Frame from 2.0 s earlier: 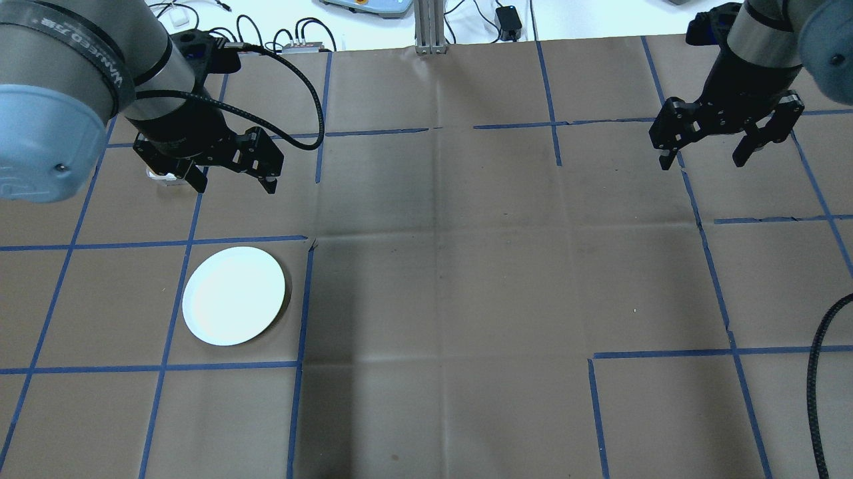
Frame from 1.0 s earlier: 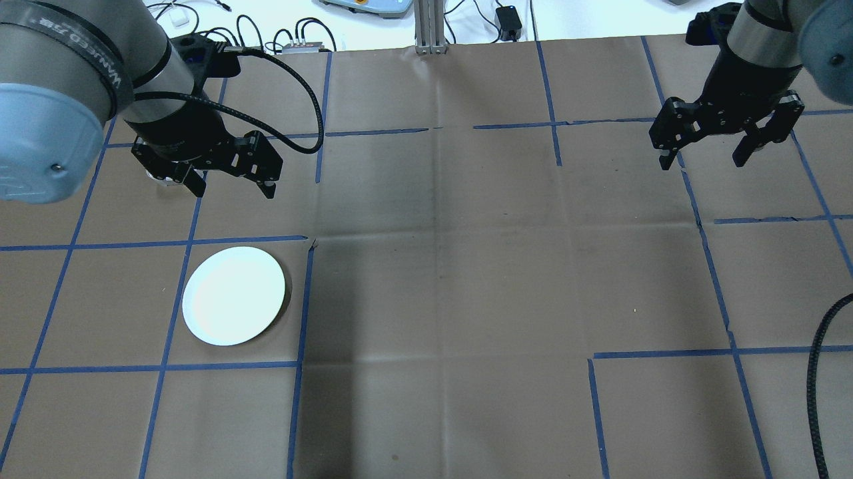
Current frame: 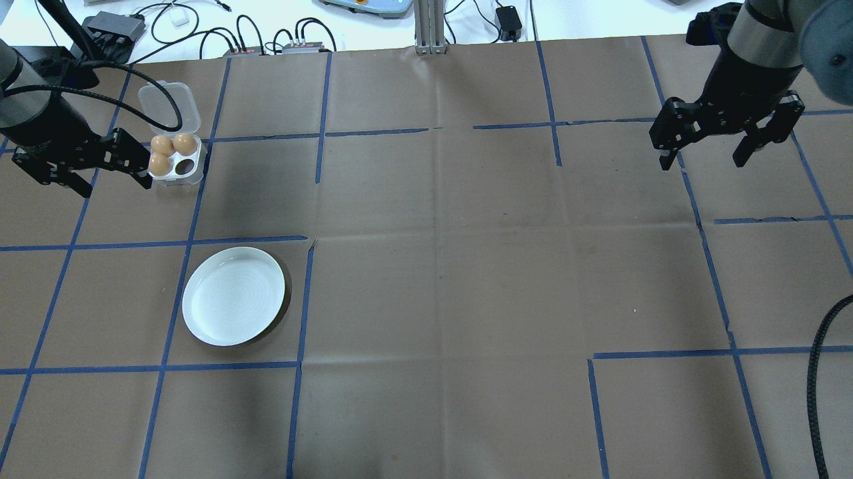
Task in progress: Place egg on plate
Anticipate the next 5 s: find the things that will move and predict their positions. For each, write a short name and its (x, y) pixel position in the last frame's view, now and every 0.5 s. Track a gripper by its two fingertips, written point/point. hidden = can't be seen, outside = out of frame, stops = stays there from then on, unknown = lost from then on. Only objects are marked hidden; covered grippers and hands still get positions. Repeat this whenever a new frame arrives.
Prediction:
brown egg: (159, 164) (159, 164) (159, 164) (159, 164) (159, 164) (159, 164) (158, 164) (158, 164) (156, 163) (153, 161) (141, 153)
robot's left gripper: (91, 192)/(149, 185) (84, 196)/(133, 190) (114, 177)/(158, 175) (128, 165)/(170, 165) (129, 160)/(170, 159) (135, 163)/(174, 162) (140, 165)/(173, 164) (146, 166)/(171, 165) (156, 166)/(166, 166) (150, 160)/(160, 159) (137, 151)/(147, 150)

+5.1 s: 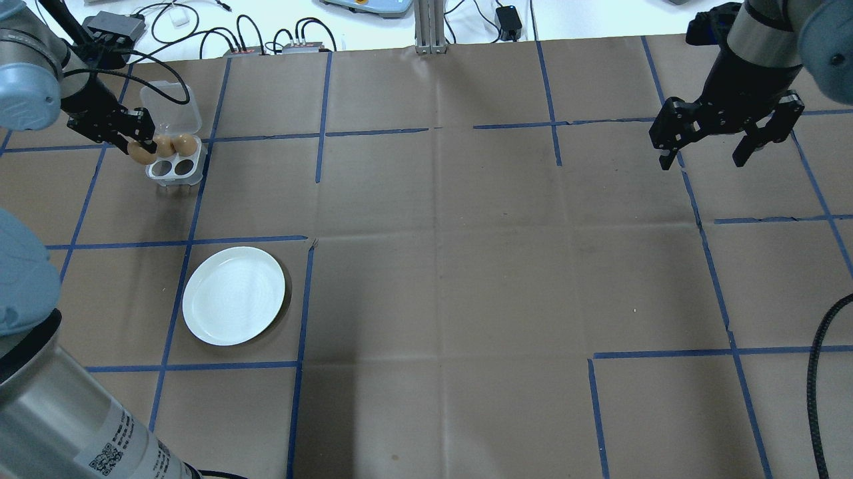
brown egg: (140, 152) (174, 186) (200, 251) (223, 277) (212, 276) (204, 277) stops
robot's left gripper: (138, 152)/(148, 151) (170, 185)/(181, 183) (186, 260)/(219, 250) (183, 275)/(230, 261) (154, 226)/(202, 217) (137, 167)/(173, 180) (127, 141)/(149, 169) (135, 133)/(151, 164) (150, 127)/(161, 159) (156, 131)/(164, 163) (164, 135)/(171, 163)

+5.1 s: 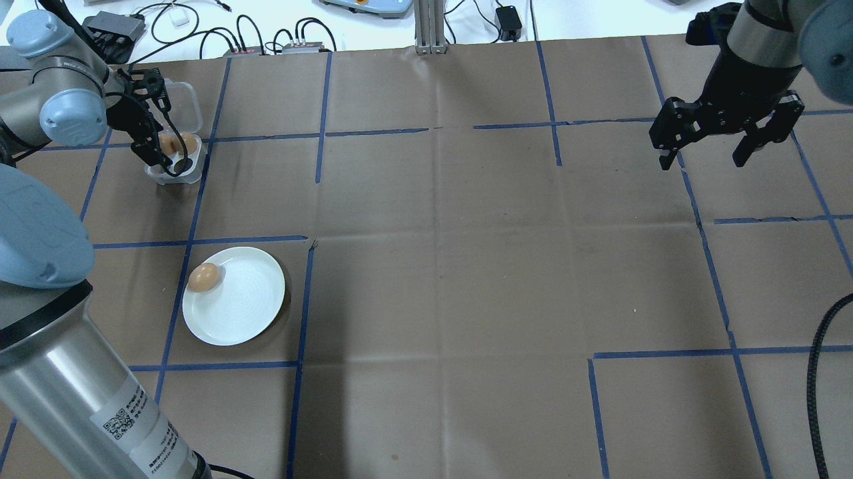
brown egg: (164, 144) (166, 143) (159, 137) (156, 137) (183, 177) (218, 241) (246, 285) (252, 305) (249, 320) stops
robot's left gripper: (164, 136)/(171, 162) (167, 146)/(168, 153) (159, 138)/(160, 141) (150, 136)/(151, 140) (185, 170)/(188, 174) (216, 241)/(235, 249) (214, 274)/(255, 284) (198, 251)/(242, 257) (164, 197)/(211, 193) (151, 164)/(196, 159) (154, 150)/(198, 145)

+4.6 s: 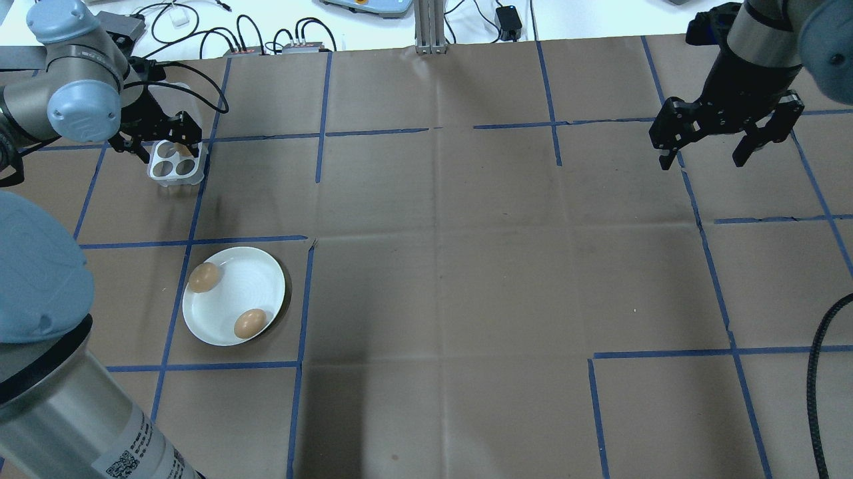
brown egg: (185, 144) (185, 144) (185, 144) (185, 144) (184, 145) (180, 146) (176, 161) (192, 212) (224, 263) (242, 277) (231, 271)
robot's left gripper: (150, 158)/(195, 153) (157, 149)/(200, 144) (167, 146)/(206, 139) (182, 149)/(199, 147) (188, 150)/(190, 150) (178, 143)/(179, 143) (177, 161)/(179, 160) (198, 230)/(202, 229) (218, 274)/(236, 268) (210, 278)/(256, 264) (201, 263)/(250, 248)

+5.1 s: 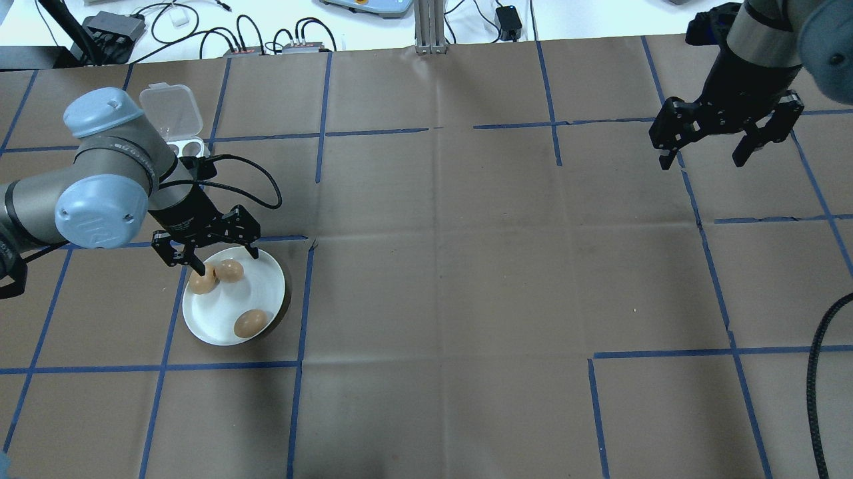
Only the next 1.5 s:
brown egg: (229, 270) (244, 263) (250, 259) (249, 258)
robot's left gripper: (199, 260)/(249, 245) (200, 217)/(257, 207) (196, 160)/(260, 159) (202, 138)/(270, 141)

